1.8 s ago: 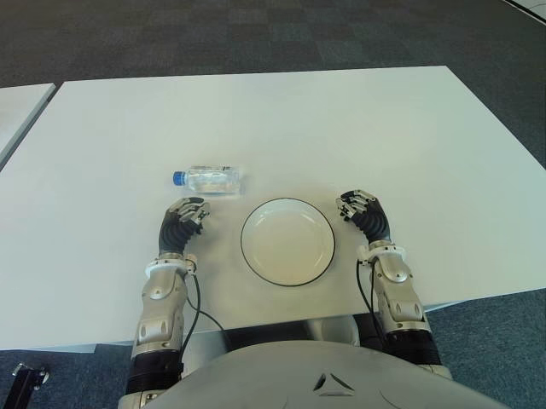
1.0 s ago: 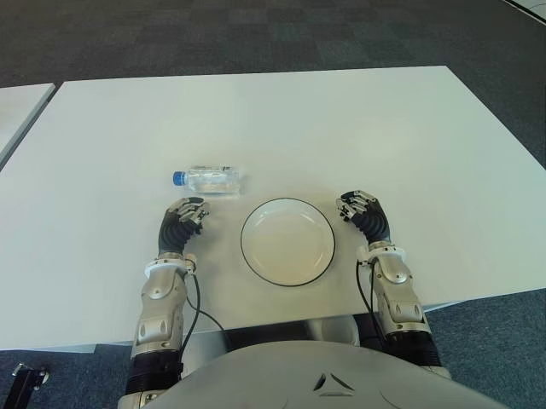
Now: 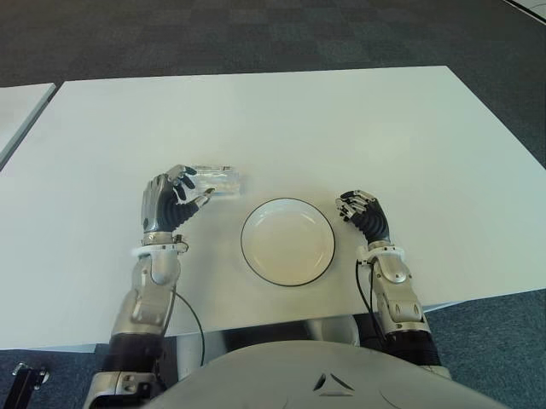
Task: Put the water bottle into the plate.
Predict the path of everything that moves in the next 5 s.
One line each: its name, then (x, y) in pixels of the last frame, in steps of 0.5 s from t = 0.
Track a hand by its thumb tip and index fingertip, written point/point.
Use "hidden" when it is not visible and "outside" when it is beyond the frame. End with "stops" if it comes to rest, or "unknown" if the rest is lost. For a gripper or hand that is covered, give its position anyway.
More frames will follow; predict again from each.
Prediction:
left robot hand: (213, 189)/(195, 173) (212, 191)/(196, 168) (224, 191)/(200, 145) (229, 194)/(208, 151) (235, 198)/(217, 158) (237, 197)/(221, 159) (236, 193)/(222, 156) (235, 189)/(222, 154) (230, 187)/(216, 153) (224, 188)/(214, 154) (219, 191)/(214, 156)

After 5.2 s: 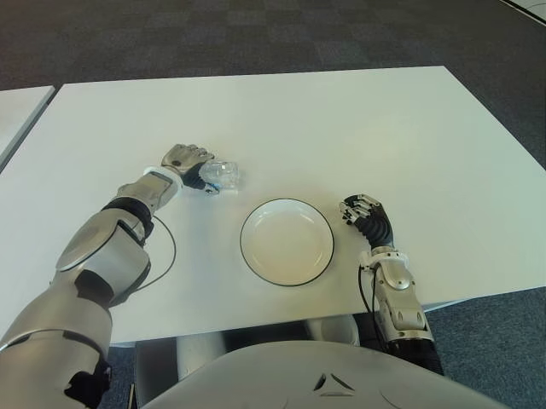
clear water bottle with blue cap: (210, 174) (208, 173) (206, 173) (203, 171) (203, 167) (206, 159) (216, 139) (235, 128) (257, 156) (280, 206) (297, 250)
left robot hand: (218, 192)/(213, 157) (218, 190)/(208, 158) (218, 188)/(203, 159) (217, 183)/(198, 158) (218, 174)/(196, 156) (225, 166)/(203, 152) (234, 150)/(209, 130) (250, 147)/(226, 115) (266, 179)/(251, 138) (280, 230)/(281, 186) (291, 273)/(305, 227)

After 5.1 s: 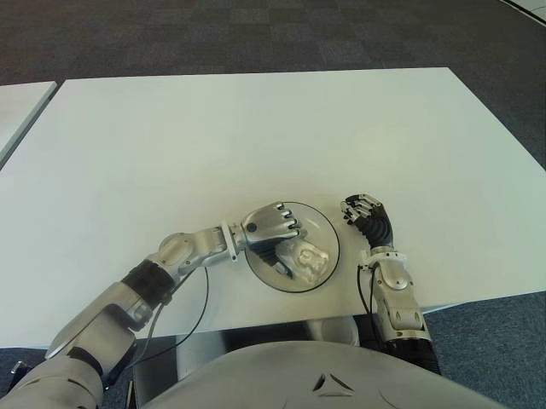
clear water bottle with blue cap: (297, 255) (298, 255) (300, 255) (301, 256) (303, 255) (302, 253) (301, 250) stops
left robot hand: (292, 277)/(306, 233) (293, 276)/(310, 233) (293, 276)/(314, 234) (294, 275)/(318, 235) (296, 274)/(332, 231) (295, 274)/(330, 229) (296, 273)/(329, 224) (299, 271)/(330, 218) (302, 268)/(332, 212) (303, 266)/(331, 208) (303, 259)/(329, 200)

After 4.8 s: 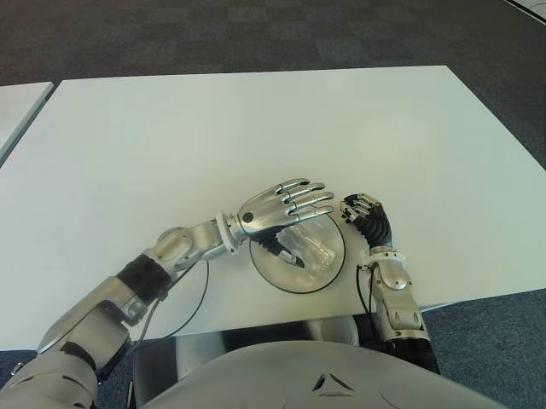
left robot hand: (304, 266)/(333, 209) (302, 248)/(323, 187) (290, 231)/(302, 171) (265, 216)/(265, 163) (240, 200)/(228, 155) (225, 194)/(207, 157) (218, 196)/(198, 167) (214, 202)/(193, 183) (209, 201)/(197, 197) (211, 199)/(200, 195) (214, 199)/(203, 194)

